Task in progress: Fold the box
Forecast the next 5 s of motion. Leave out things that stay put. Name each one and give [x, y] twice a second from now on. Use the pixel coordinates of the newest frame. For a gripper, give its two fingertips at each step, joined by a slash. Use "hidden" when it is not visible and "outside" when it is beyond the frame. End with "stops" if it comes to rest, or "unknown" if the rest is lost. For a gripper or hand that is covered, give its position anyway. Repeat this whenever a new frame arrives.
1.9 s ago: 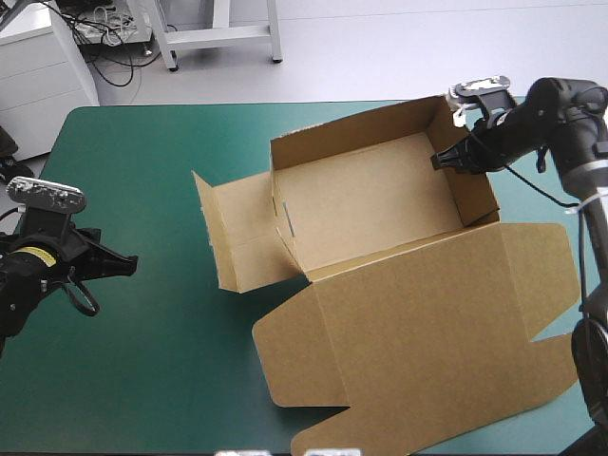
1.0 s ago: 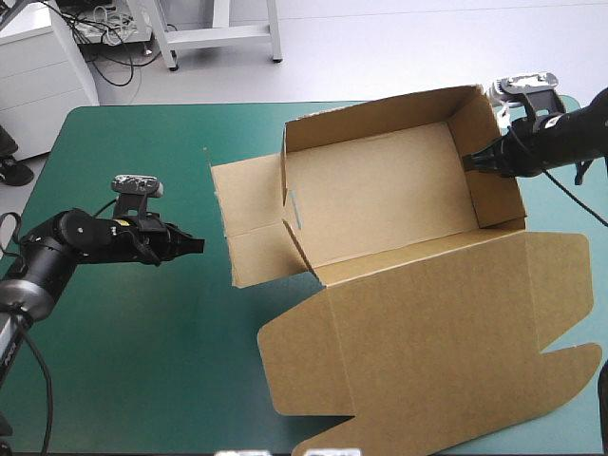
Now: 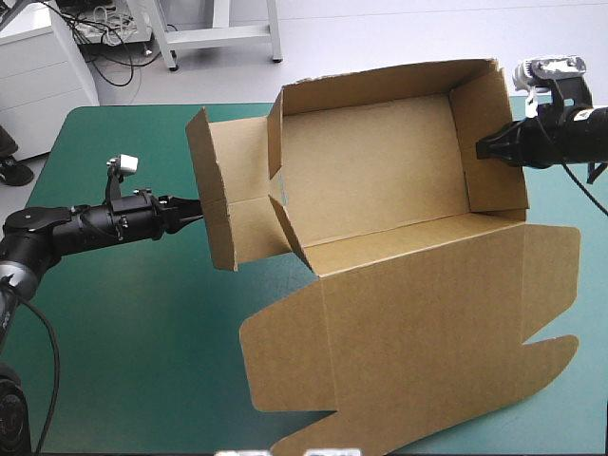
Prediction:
brown cardboard box: [392, 254] [389, 255] [397, 254] [401, 245] [390, 242] [375, 237] [371, 233] [370, 230] [372, 227] [377, 232] [376, 262]
left gripper: [217, 202]/[217, 209] [218, 190]/[219, 197] [236, 185]/[237, 192] [253, 178]/[254, 185] [258, 174]/[259, 182] [257, 169]/[258, 176] [254, 161]/[267, 168] [251, 153]/[279, 161] [251, 144]/[290, 153] [266, 158]/[279, 160] [269, 179]/[280, 181]
right gripper: [498, 143]/[507, 142] [495, 141]/[504, 140] [500, 143]/[509, 142] [501, 140]/[511, 139] [482, 139]/[492, 138] [465, 137]/[475, 136] [461, 135]/[470, 134] [459, 133]/[469, 133] [459, 131]/[468, 131] [462, 138]/[471, 138] [454, 157]/[464, 157]

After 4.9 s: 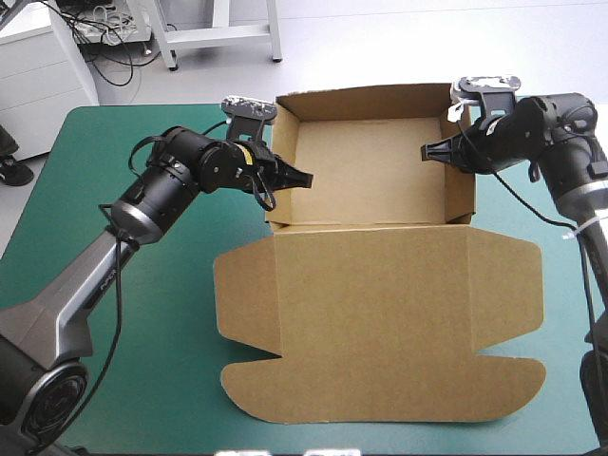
brown cardboard box: [376, 258] [372, 286] [353, 299] [346, 308] [348, 313] [347, 313] [346, 313] [346, 313] [358, 313] [412, 283] [499, 264]
left gripper: [269, 178]/[280, 180] [269, 193]/[281, 195] [260, 205]/[271, 207] [256, 213]/[267, 215] [249, 215]/[262, 217] [197, 189]/[225, 192] [145, 163]/[189, 167] [94, 283]/[145, 293] [52, 334]/[120, 344] [45, 337]/[116, 346] [44, 337]/[115, 346]
right gripper: [455, 155]/[465, 155] [445, 177]/[455, 177] [422, 197]/[431, 197] [414, 206]/[424, 206] [414, 212]/[426, 211] [411, 200]/[437, 197] [408, 188]/[449, 184] [401, 203]/[446, 199] [412, 210]/[430, 207] [456, 169]/[465, 167] [560, 158]/[563, 158]

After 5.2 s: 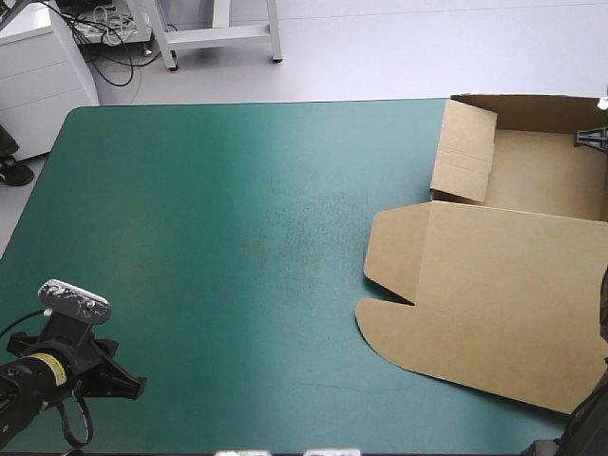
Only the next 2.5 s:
brown cardboard box: [537, 258] [542, 270] [541, 257] stops
left gripper: [44, 337]/[115, 346] [44, 338]/[115, 347] [44, 338]/[115, 347] [44, 338]/[115, 347] [53, 336]/[124, 344] [59, 349]/[130, 356]
right gripper: [606, 159]/[606, 160] [606, 178]/[606, 181] [606, 162]/[606, 171] outside [530, 201]/[577, 201] [495, 295]/[559, 290]

